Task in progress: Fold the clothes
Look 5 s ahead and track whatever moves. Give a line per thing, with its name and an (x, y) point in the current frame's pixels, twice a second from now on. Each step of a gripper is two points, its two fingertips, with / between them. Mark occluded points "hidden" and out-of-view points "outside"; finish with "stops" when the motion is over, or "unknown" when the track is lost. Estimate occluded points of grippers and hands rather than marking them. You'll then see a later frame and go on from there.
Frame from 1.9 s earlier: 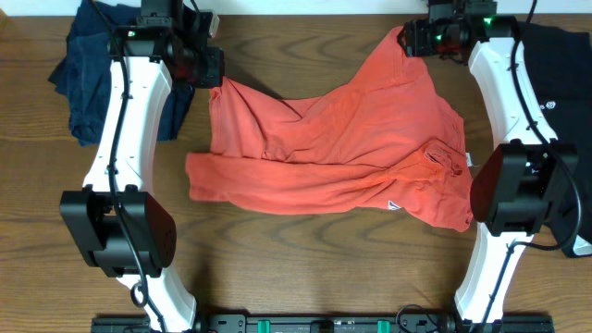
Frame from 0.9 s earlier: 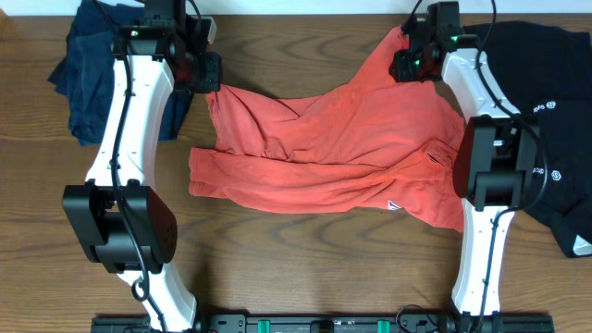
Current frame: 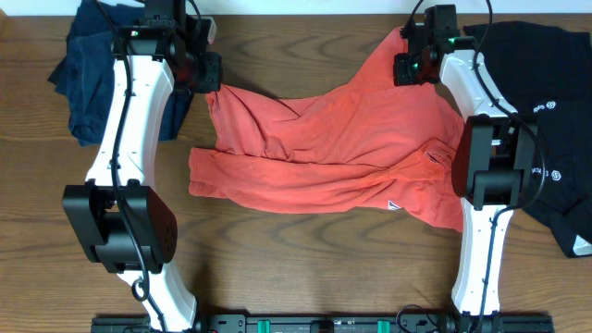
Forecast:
red t-shirt: (350, 146) (344, 143) (343, 152) (338, 142) (332, 128) (333, 127) (339, 140) (342, 144) stops
robot's left gripper: (212, 79)/(213, 79) (199, 78)/(200, 78) (180, 97)/(181, 97) (177, 118)/(178, 118) (177, 48)/(178, 48) (177, 49)/(178, 49) (184, 100)/(185, 100) (190, 136)/(191, 136) (187, 120)/(199, 121) (184, 116)/(200, 117) (176, 115)/(207, 116)
robot's right gripper: (399, 74)/(399, 74) (413, 52)/(413, 52) (435, 80)/(435, 80) (442, 101)/(442, 101) (438, 65)/(438, 65) (437, 56)/(437, 56) (421, 104)/(421, 104) (418, 143)/(418, 143) (417, 140)/(417, 140) (415, 131)/(424, 131) (424, 110)/(453, 110)

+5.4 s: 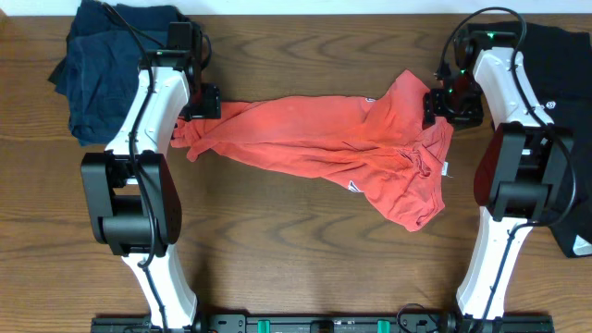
red t-shirt: (342, 144) (342, 144) (342, 141) (354, 131) (365, 123) stops
robot's left gripper: (175, 112)/(209, 112) (174, 113)/(210, 113) (174, 116)/(210, 116) (175, 121)/(211, 120) (185, 130)/(221, 128) (192, 121)/(225, 118) (196, 125)/(227, 122) (206, 132)/(228, 129) (221, 122)/(244, 123) (219, 121)/(232, 122) (224, 125)/(225, 125)
robot's right gripper: (425, 126)/(455, 128) (432, 122)/(459, 125) (434, 119)/(434, 119) (458, 89)/(458, 89) (441, 82)/(466, 83) (423, 64)/(448, 59) (406, 67)/(431, 60) (407, 68)/(433, 61) stops

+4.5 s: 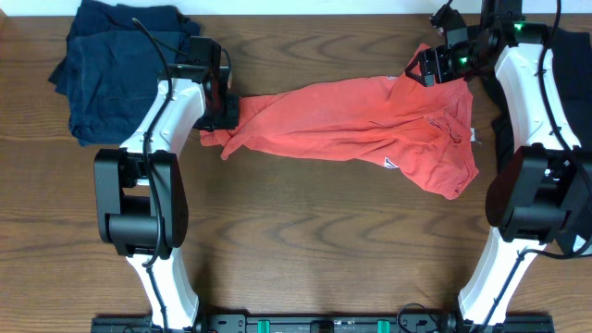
robot's left gripper: (219, 121)/(232, 122) (224, 125)/(225, 125) (221, 87)/(222, 86) (216, 72)/(217, 72) (203, 104)/(235, 101) (180, 103)/(214, 98) (200, 104)/(225, 104) (204, 111)/(225, 112) (202, 112)/(223, 113) (213, 114)/(215, 114) (218, 135)/(219, 135)

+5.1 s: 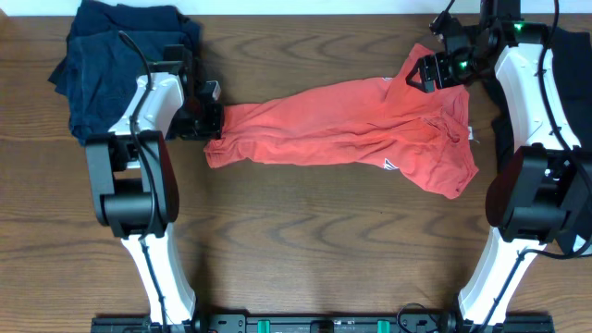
red t-shirt: (362, 125) (356, 126) (362, 126) (367, 127) (373, 127) stops
robot's left gripper: (218, 137)/(219, 137) (197, 119)/(198, 119) (216, 111)/(217, 111) (291, 103)/(292, 103) (317, 112)/(324, 113) (318, 111)/(339, 117) (289, 103)/(312, 108) (306, 114)/(327, 121) (306, 119)/(327, 126) stops
robot's right gripper: (408, 81)/(434, 75) (414, 101)/(414, 101) (408, 122)/(408, 122) (408, 123)/(408, 123) (408, 123)/(408, 123) (408, 123)/(408, 123) (408, 123)/(408, 123) (427, 92)/(436, 92) (430, 110)/(463, 115) (423, 116)/(458, 122) (415, 119)/(441, 124)

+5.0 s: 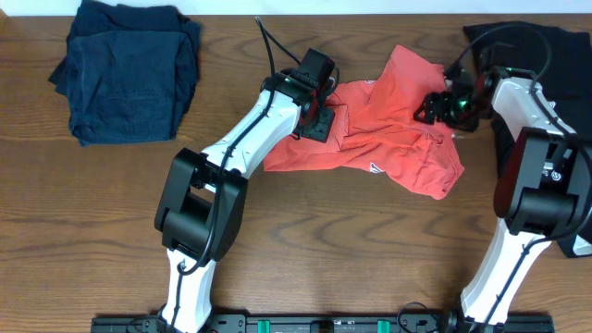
red t-shirt: (375, 128) (368, 130) (407, 130) (391, 123) (347, 126) (308, 137) (304, 142) (301, 148) (299, 147) stops
robot's left gripper: (304, 123)/(325, 130) (283, 127)/(305, 133) (198, 79)/(225, 78) (186, 87)/(214, 86) (187, 91)/(215, 90) (188, 92)/(215, 91) (182, 90)/(210, 88) (175, 88)/(202, 86) (137, 98)/(165, 93) stops
robot's right gripper: (414, 121)/(438, 126) (423, 135)/(423, 135) (463, 128)/(463, 128) (427, 97)/(428, 97) (352, 93)/(352, 93) (308, 112)/(308, 112) (280, 147)/(295, 139) (323, 101)/(343, 95) (313, 115)/(317, 114) (291, 107)/(291, 107) (239, 139)/(257, 128)

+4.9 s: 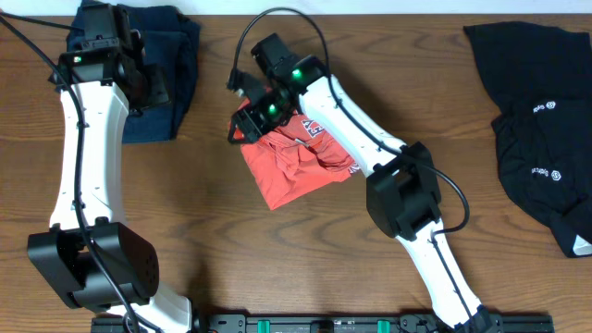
red t-shirt: (295, 144) (295, 144) (295, 144) (295, 144) (295, 145) (294, 147) (293, 149) (293, 158) stops
robot's left gripper: (135, 99)/(163, 93) (135, 99)/(163, 93) (135, 99)/(163, 93) (135, 99)/(163, 93) (135, 99)/(163, 93) (135, 99)/(163, 93) (135, 99)/(163, 93) (135, 98)/(163, 93) (162, 117)/(190, 110) (237, 148)/(271, 144) (240, 163)/(277, 158)
robot's right gripper: (233, 139)/(249, 129) (328, 100)/(354, 88) (339, 128)/(356, 116) (324, 148)/(336, 135) (334, 140)/(335, 139) (337, 143)/(337, 143) (297, 186)/(297, 186) (277, 209)/(283, 194) (315, 110)/(344, 93) (348, 90)/(382, 78) (349, 91)/(383, 79)

